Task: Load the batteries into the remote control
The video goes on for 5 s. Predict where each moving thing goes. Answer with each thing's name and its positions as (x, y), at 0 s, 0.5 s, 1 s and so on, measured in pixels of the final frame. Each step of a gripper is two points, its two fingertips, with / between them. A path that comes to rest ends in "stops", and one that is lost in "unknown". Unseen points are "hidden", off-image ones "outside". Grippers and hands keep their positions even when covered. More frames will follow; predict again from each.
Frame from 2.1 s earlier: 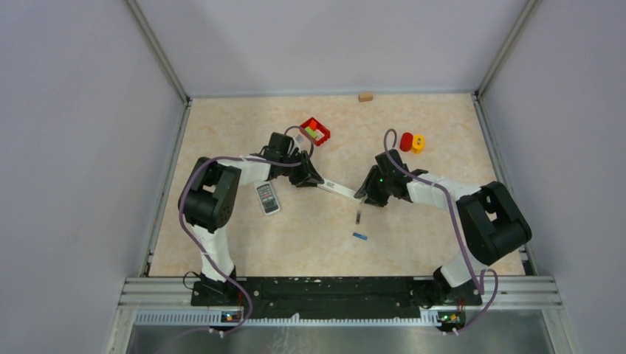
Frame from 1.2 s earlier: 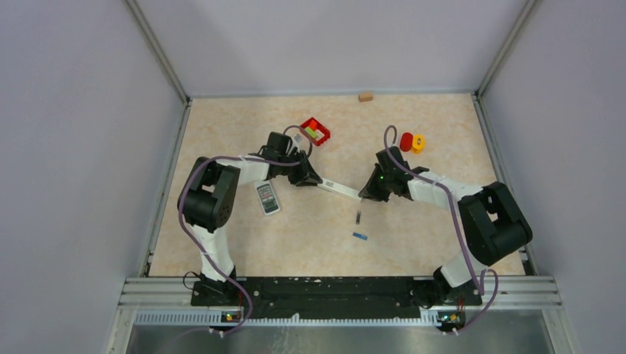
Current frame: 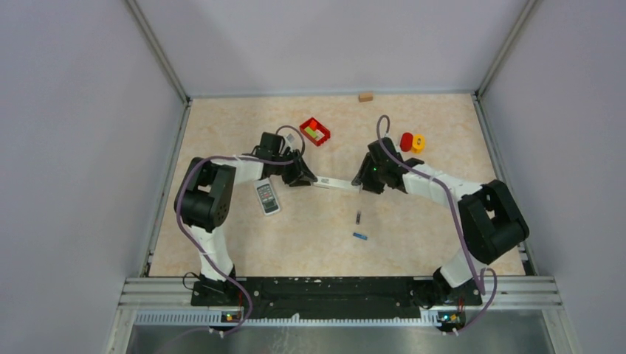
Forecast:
white remote control with screen: (267, 197) (267, 197) (267, 197) (267, 197) (267, 197) (267, 197) (268, 197) (271, 196) (295, 200) (303, 198) (301, 195)
slim white remote: (336, 183) (336, 183) (336, 183) (336, 183) (360, 171) (371, 169) (375, 168) (375, 167) hidden (375, 167) (375, 167)
robot's left gripper: (310, 183)/(316, 179) (285, 169)/(306, 158) (257, 174)/(279, 160) (245, 189)/(267, 173) (249, 195)/(270, 180) (254, 200)/(275, 187) (255, 198)/(274, 189) (263, 193)/(276, 187) (292, 196)/(304, 190) (300, 193)/(311, 187) (297, 190)/(314, 179)
robot's right gripper: (353, 183)/(362, 187) (331, 172)/(353, 164) (326, 189)/(340, 170) (332, 189)/(339, 178) (352, 175)/(358, 170) (370, 170)/(379, 165) (365, 173)/(382, 165) (362, 162)/(382, 158) (312, 195)/(328, 196) (303, 196)/(314, 202) (302, 197)/(304, 199)

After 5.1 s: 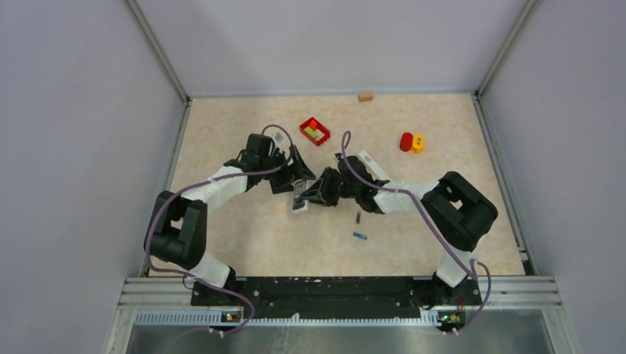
white remote control with screen: (300, 195) (315, 186) (325, 179) (324, 176) (326, 178) (329, 181) (330, 180) (316, 159) (321, 158) (316, 155) (309, 154)
robot's left gripper: (296, 188)/(315, 177) (288, 177)/(309, 173) (306, 171)/(323, 186) (317, 179)/(330, 202) (319, 183)/(326, 197) (321, 184)/(325, 191) (320, 184)/(323, 188) (312, 159)/(316, 160) (307, 156)/(309, 157) (302, 154)/(302, 155) (298, 150)/(301, 153)
robot's right gripper: (301, 197)/(304, 199) (316, 187)/(318, 190) (325, 180)/(327, 182) (324, 177)/(326, 180) (325, 181)/(327, 183) (326, 180)/(328, 183) (326, 175)/(334, 188) (335, 167)/(347, 176) (335, 165)/(344, 167) (332, 166)/(332, 164) (324, 162)/(324, 162)

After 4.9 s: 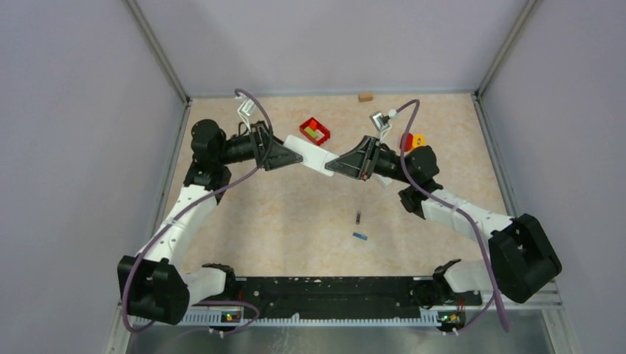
white remote control with screen: (310, 155) (298, 147) (295, 145) (298, 146) (301, 148) (299, 144) (297, 142) (296, 145) (295, 148) (294, 150) (289, 151)
white battery cover: (329, 164) (315, 157) (313, 155) (314, 157) (318, 158) (317, 153) (315, 152) (314, 155) (311, 158) (309, 160) (320, 166)
robot's left gripper: (299, 151)/(302, 156) (299, 145)/(298, 145) (298, 143)/(298, 143) (298, 142)/(297, 142) (302, 145)/(302, 145) (299, 141)/(299, 140) (298, 141)/(298, 141) (297, 144)/(298, 144) (294, 148)/(296, 148) (294, 150)/(296, 150) (288, 151)/(290, 151)
robot's right gripper: (326, 164)/(325, 163) (312, 156)/(312, 156) (310, 152)/(310, 153) (308, 150)/(309, 151) (315, 156)/(315, 156) (315, 153)/(317, 155) (315, 152)/(318, 155) (313, 157)/(315, 159) (312, 161)/(313, 163) stops

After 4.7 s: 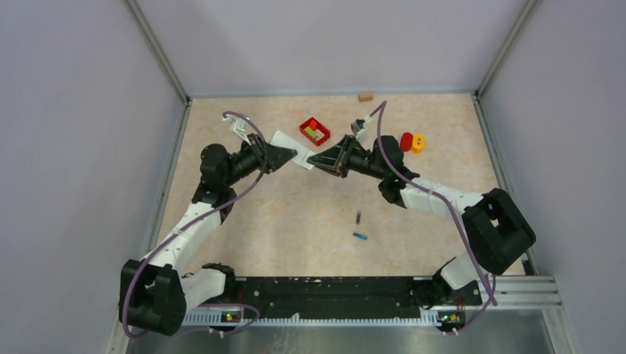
white remote control with screen: (293, 150) (286, 152) (292, 153) (294, 153) (295, 152) (297, 152) (298, 149) (298, 145) (298, 141) (298, 135) (296, 133)
white battery cover: (309, 160) (326, 169) (367, 204) (375, 210) stops
dark battery: (358, 217) (358, 217) (358, 217) (358, 217) (358, 217) (358, 217) (354, 201) (349, 177) (343, 153) (328, 139) (317, 135)
robot's left gripper: (294, 150)/(296, 151) (286, 153)/(289, 152) (292, 154)/(294, 154) (299, 153)/(300, 154) (299, 152)/(300, 153) (298, 151)/(300, 152) (294, 147)/(295, 148) (288, 145)/(290, 146) (297, 140)/(298, 141) (300, 134)/(299, 134) (298, 131)/(296, 130)
robot's right gripper: (308, 160)/(308, 161) (324, 164)/(324, 164) (368, 203)/(369, 204) (378, 208)/(387, 212) (373, 196)/(387, 202) (357, 210)/(365, 212) (354, 212)/(357, 213) (355, 208)/(357, 208) (348, 148)/(350, 149) (331, 119)/(332, 119) (311, 122)/(312, 122)

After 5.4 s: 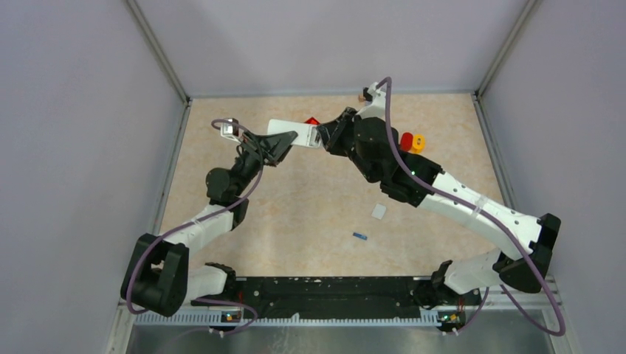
robot's right gripper: (320, 126)/(322, 127) (317, 126)/(319, 126) (314, 128)/(316, 128) (312, 126)/(318, 127) (307, 124)/(323, 127) (315, 130)/(334, 142) (315, 128)/(319, 148) (302, 132)/(305, 154) (308, 119)/(311, 143) (310, 121)/(313, 141) (308, 125)/(309, 137)

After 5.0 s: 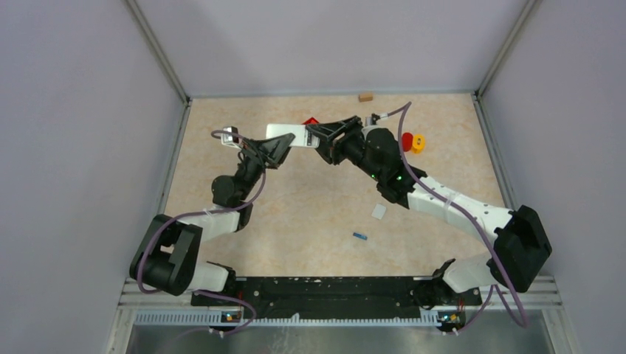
white remote control with screen: (293, 136) (293, 135) (292, 142) (290, 150) (283, 155) (276, 158) (274, 158) (274, 158) (274, 158) (280, 163) (285, 162)
dark battery: (309, 138) (308, 137) (308, 144) (306, 151) (299, 155) (291, 159) (290, 159) (290, 160) (290, 160) (295, 167) (300, 166)
blue battery: (360, 236) (360, 236) (360, 236) (360, 236) (360, 236) (360, 236) (360, 236) (360, 236) (360, 236) (354, 224) (336, 188)
robot's left gripper: (294, 134)/(293, 133) (293, 134)/(292, 133) (295, 136)/(293, 135) (290, 149)/(290, 148) (282, 156)/(283, 154) (276, 158)/(277, 156) (275, 158)/(276, 156) (275, 159)/(276, 157) (274, 159)/(275, 157) (280, 163)/(281, 161) (286, 162)/(287, 160)
robot's right gripper: (308, 126)/(309, 136) (306, 128)/(307, 136) (314, 130)/(319, 149) (340, 186)/(355, 187) (349, 237)/(365, 228) (357, 236)/(365, 230) (357, 237)/(363, 233) (355, 237)/(360, 233) (361, 237)/(364, 235) (357, 226)/(359, 225) (336, 190)/(338, 188)

